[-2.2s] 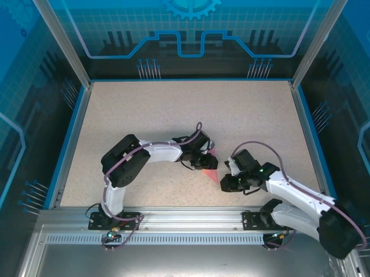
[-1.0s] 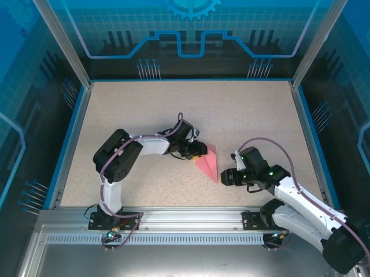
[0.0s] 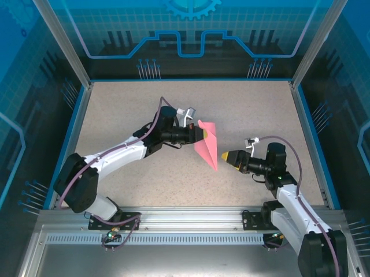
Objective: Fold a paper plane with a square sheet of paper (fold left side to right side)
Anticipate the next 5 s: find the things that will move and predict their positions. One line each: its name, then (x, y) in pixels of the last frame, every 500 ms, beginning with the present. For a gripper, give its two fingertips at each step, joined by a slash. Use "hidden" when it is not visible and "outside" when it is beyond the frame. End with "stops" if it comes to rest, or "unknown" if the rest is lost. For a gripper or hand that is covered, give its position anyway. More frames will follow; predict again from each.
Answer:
pink folded paper: (207, 143) (213, 148) (212, 149) (216, 145) (216, 145) (206, 156) (203, 161) stops
robot's left gripper: (206, 136)/(206, 136) (212, 140)/(212, 140) (212, 141)/(213, 140) (192, 142)/(201, 142) (147, 140)/(165, 141) (133, 149)/(152, 150) (135, 150)/(154, 151) (159, 154)/(176, 153) (181, 158)/(195, 156) (195, 156)/(200, 155) (197, 155)/(197, 155)
robot's right gripper: (223, 156)/(227, 160) (215, 154)/(217, 157) (214, 154)/(215, 155) (218, 154)/(218, 154) (217, 147)/(217, 147) (210, 157)/(210, 156) (200, 170)/(205, 163) (199, 163)/(213, 154) (219, 160)/(237, 159) stops

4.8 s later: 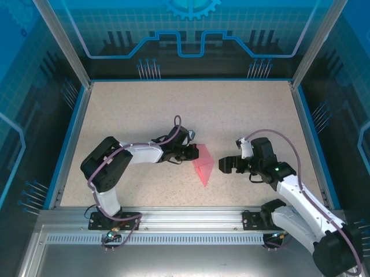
robot's left gripper: (198, 155)/(198, 155) (195, 157)/(195, 157) (195, 160)/(195, 160) (195, 161)/(195, 161) (187, 159)/(195, 163) (198, 172)/(208, 180) (197, 174)/(209, 182) (193, 175)/(200, 180) (194, 177)/(198, 179) (196, 179)/(197, 179) (205, 177)/(206, 177)
robot's right gripper: (219, 162)/(235, 160) (216, 154)/(225, 155) (206, 152)/(210, 152) (205, 154)/(206, 154) (208, 156)/(208, 156) (206, 153)/(206, 153) (207, 152)/(207, 152) (205, 152)/(205, 152) (205, 153)/(205, 153) (205, 146)/(212, 148) (219, 149)/(233, 151)

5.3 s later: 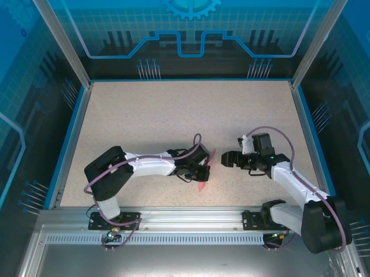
robot's left gripper: (206, 178)/(206, 178) (211, 171)/(211, 171) (210, 170)/(210, 170) (208, 168)/(208, 168) (207, 169)/(207, 169) (206, 169)/(206, 169) (203, 167)/(206, 166) (200, 163)/(204, 161) (203, 161)/(205, 160) stops
robot's right gripper: (221, 160)/(234, 161) (221, 164)/(232, 165) (216, 163)/(226, 164) (212, 162)/(219, 164) (208, 156)/(214, 158) (207, 157)/(213, 159) (207, 157)/(213, 159) (207, 157)/(213, 159) (207, 157)/(213, 159) (206, 157)/(213, 159) (216, 146)/(231, 150)

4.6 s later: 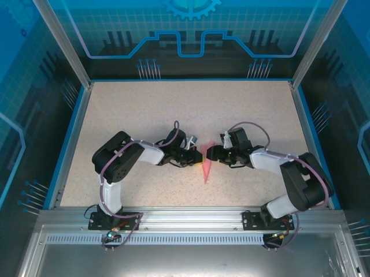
robot's right gripper: (207, 155)/(215, 158) (217, 146)/(232, 151) (214, 146)/(228, 153) (206, 147)/(220, 153) (200, 145)/(215, 151) (200, 145)/(215, 151) (200, 146)/(215, 151) (200, 145)/(215, 150) (209, 135)/(224, 140) (214, 142)/(220, 144) (209, 150)/(211, 151)

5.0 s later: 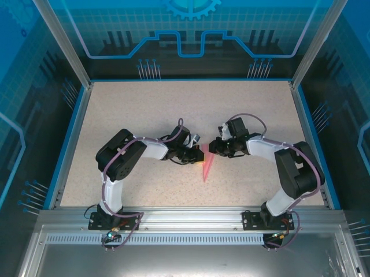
robot's left gripper: (204, 161)/(205, 161) (204, 161)/(204, 161) (204, 161)/(204, 161) (204, 161)/(204, 161) (200, 159)/(203, 158) (208, 166)/(210, 166) (209, 172)/(210, 172) (207, 175)/(208, 175) stops
robot's right gripper: (209, 150)/(211, 151) (207, 153)/(208, 153) (208, 155)/(209, 155) (209, 155)/(209, 155) (209, 155)/(209, 155) (209, 155)/(209, 155) (209, 155)/(209, 155) (209, 155)/(209, 155) (210, 156)/(210, 156) (211, 158)/(211, 158) (210, 162)/(210, 162)

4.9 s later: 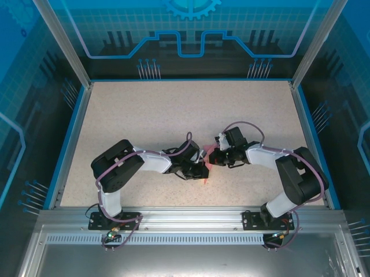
robot's right gripper: (209, 161)/(209, 161) (210, 162)/(210, 162) (211, 161)/(211, 161) (214, 155)/(214, 155) (217, 149)/(217, 149) (217, 147)/(217, 147) (221, 138)/(221, 138) (217, 142)/(217, 142) (209, 157)/(209, 157) stops

